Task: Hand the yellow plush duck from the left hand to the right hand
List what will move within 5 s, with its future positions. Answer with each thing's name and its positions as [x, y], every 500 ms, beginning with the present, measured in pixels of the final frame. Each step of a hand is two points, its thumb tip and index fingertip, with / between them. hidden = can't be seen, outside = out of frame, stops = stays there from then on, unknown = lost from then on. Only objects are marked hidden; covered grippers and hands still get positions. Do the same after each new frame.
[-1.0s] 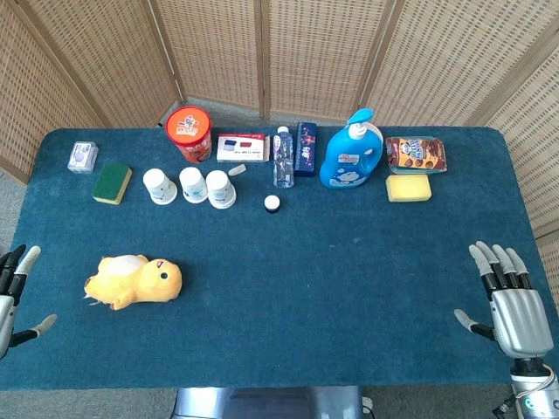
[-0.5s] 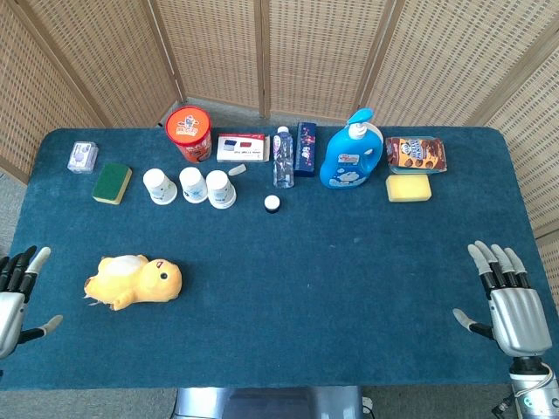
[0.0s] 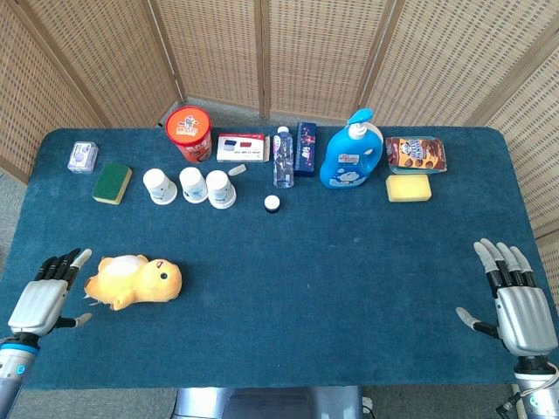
yellow plush duck: [134, 281] [136, 281] [149, 276] [179, 271] [229, 272] [273, 275] [297, 271] [305, 270] [310, 276] [322, 278] [327, 277]
left robot hand: [90, 316]/[90, 251] [108, 306]/[122, 244] [120, 298]/[135, 247] [151, 289]/[171, 243] [199, 285]/[223, 242] [242, 286]/[266, 244] [265, 283]/[288, 240] [274, 281]/[299, 240] [274, 282]/[300, 240] [262, 278]/[279, 217] [182, 270]/[191, 206]
right robot hand: [458, 309]/[475, 244] [458, 309]/[476, 244] [443, 316]/[455, 250] [410, 318]/[410, 251] [378, 310]/[367, 244] [358, 307]/[342, 241] [344, 314]/[324, 247] [326, 313]/[310, 254] [314, 297]/[316, 270] [318, 296]/[321, 270] [322, 295]/[326, 268]

